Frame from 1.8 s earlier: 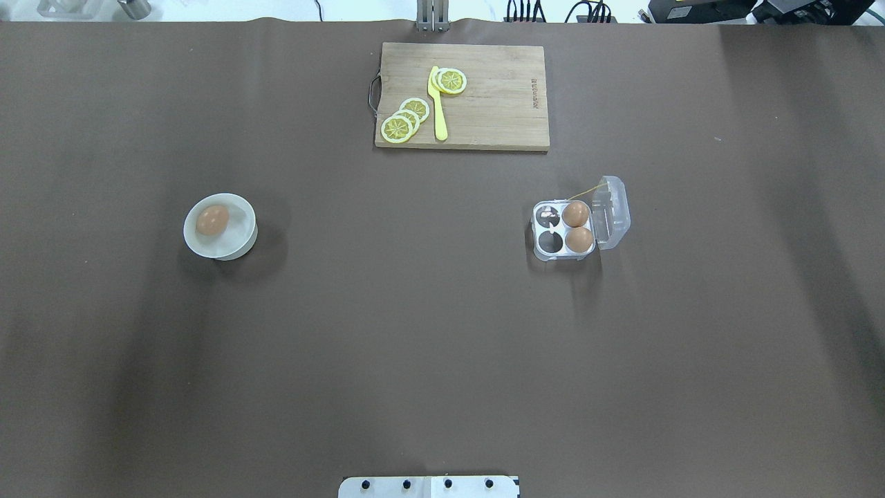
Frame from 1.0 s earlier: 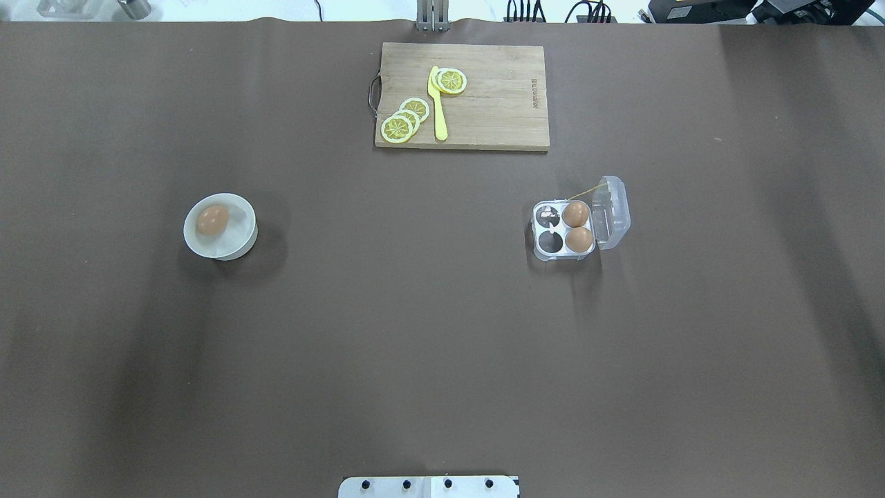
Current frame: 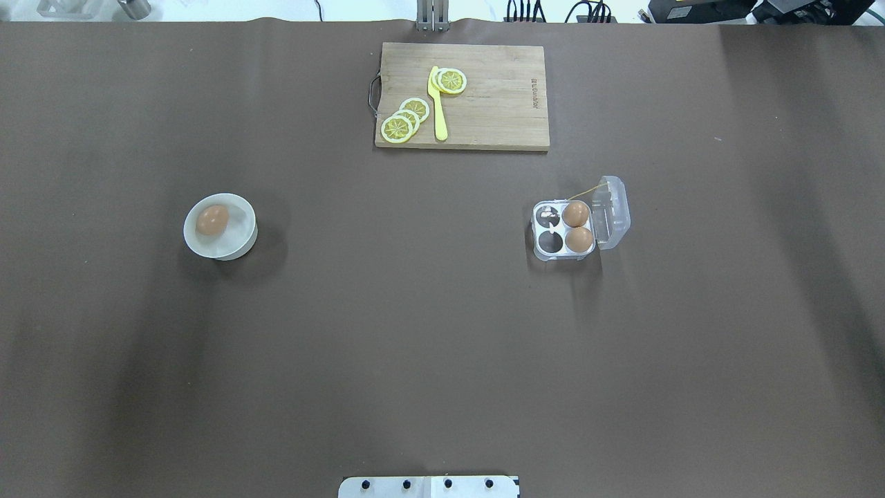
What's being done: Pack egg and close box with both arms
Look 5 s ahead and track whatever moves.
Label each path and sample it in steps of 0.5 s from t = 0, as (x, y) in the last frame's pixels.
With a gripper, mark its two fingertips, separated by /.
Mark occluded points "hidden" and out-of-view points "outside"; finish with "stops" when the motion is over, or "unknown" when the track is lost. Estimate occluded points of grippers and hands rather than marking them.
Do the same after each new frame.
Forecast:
robot's left gripper: outside outside outside outside (50, 132)/(103, 130) (152, 188)/(207, 183) (188, 209)/(238, 209) (189, 214)/(232, 219) (193, 213)/(234, 219) stops

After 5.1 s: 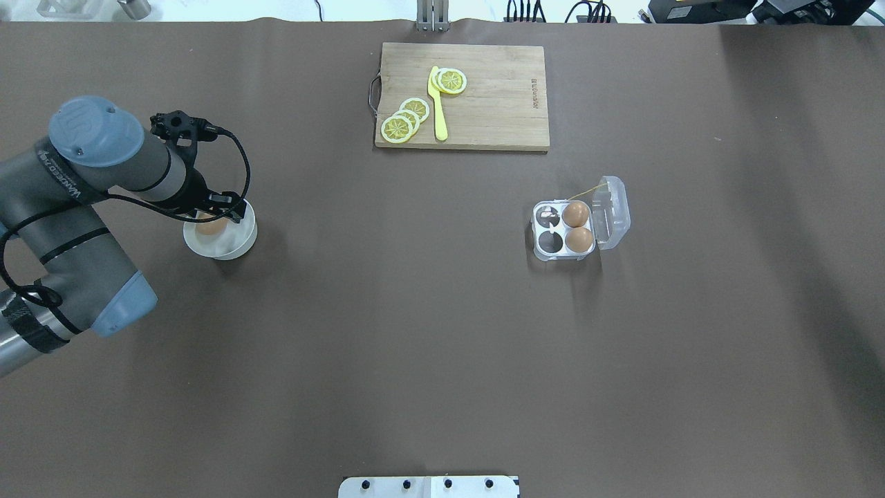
brown egg: (212, 220) (212, 220) (213, 220) (218, 221) (222, 221) (224, 221) (225, 221) (212, 222) (202, 220) (268, 172) (326, 162)
robot's left gripper: (197, 211)/(237, 217) (198, 212)/(238, 218) (201, 215)/(242, 221) (204, 219)/(242, 224) (206, 220)/(240, 225) (208, 219)/(241, 224) (212, 219)/(241, 223) (213, 217)/(238, 220) (191, 218)/(216, 222) (256, 172)/(282, 173) (360, 172)/(385, 170)
robot's right gripper: outside outside outside outside outside outside outside outside outside (879, 168)/outside (873, 159)/outside

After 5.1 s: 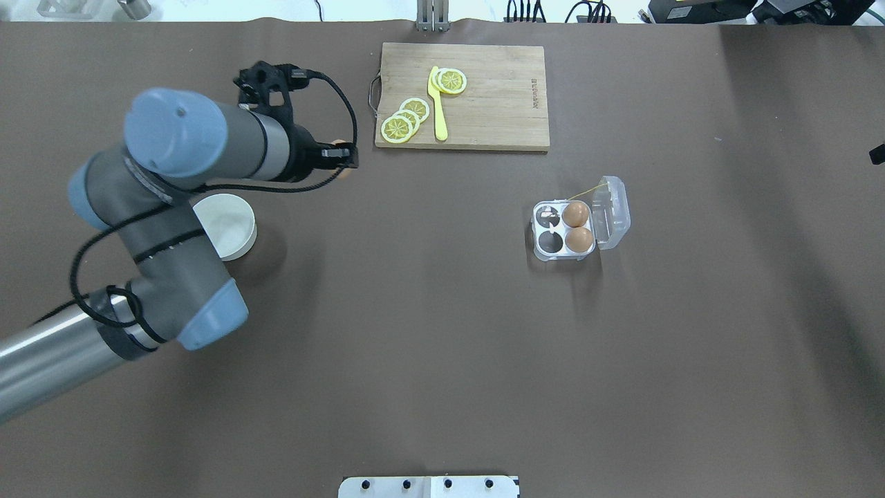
brown egg: (339, 160) (473, 188) (516, 180) (543, 186) (545, 205) (549, 220) (552, 233) stops
robot's left gripper: (380, 177)/(405, 176) (462, 197)/(488, 194) (501, 187)/(528, 184) (532, 191)/(559, 188) (533, 205)/(559, 203) (537, 222)/(564, 221) (540, 225)/(566, 224) (541, 223)/(573, 221) (532, 218)/(585, 214) (524, 186)/(578, 181) (428, 138)/(482, 139)
robot's right gripper: (872, 159)/outside (868, 155)/outside (858, 155)/outside (850, 155)/outside (846, 151)/outside (845, 151)/outside (844, 150)/outside (844, 149)/outside (844, 149)/outside (838, 144)/(880, 150) (800, 137)/(842, 139)

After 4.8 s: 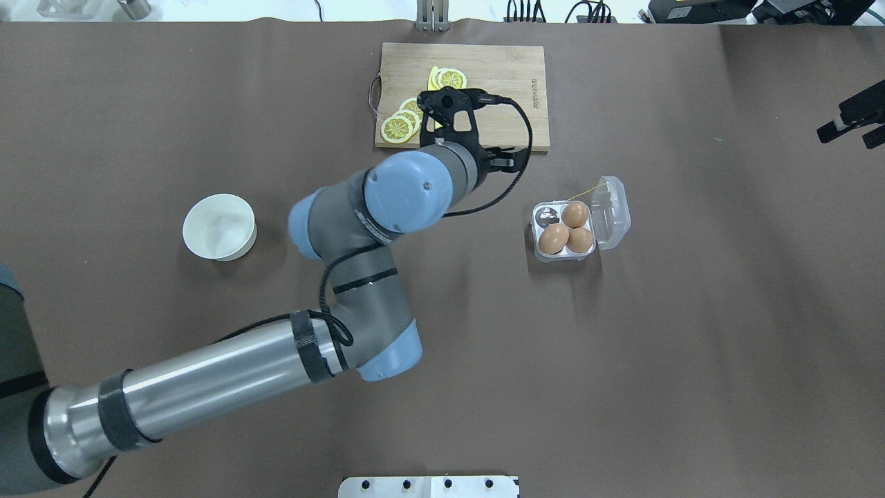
robot's left gripper: (460, 154)/(513, 154) (383, 106)/(442, 104) (351, 95)/(412, 90) (349, 93)/(410, 89) (349, 94)/(410, 90) (349, 94)/(409, 89) (317, 111)/(376, 106) (182, 110)/(242, 113) (14, 77)/(80, 93) outside/(4, 105) outside
robot's right gripper: (820, 139)/(862, 143) (732, 138)/(778, 138) (666, 173)/(680, 174) (653, 193)/(653, 193) (594, 211)/(594, 211) (549, 219)/(549, 219) (543, 199)/(553, 201) (586, 144)/(634, 156) (727, 136)/(787, 134) (882, 154)/outside outside

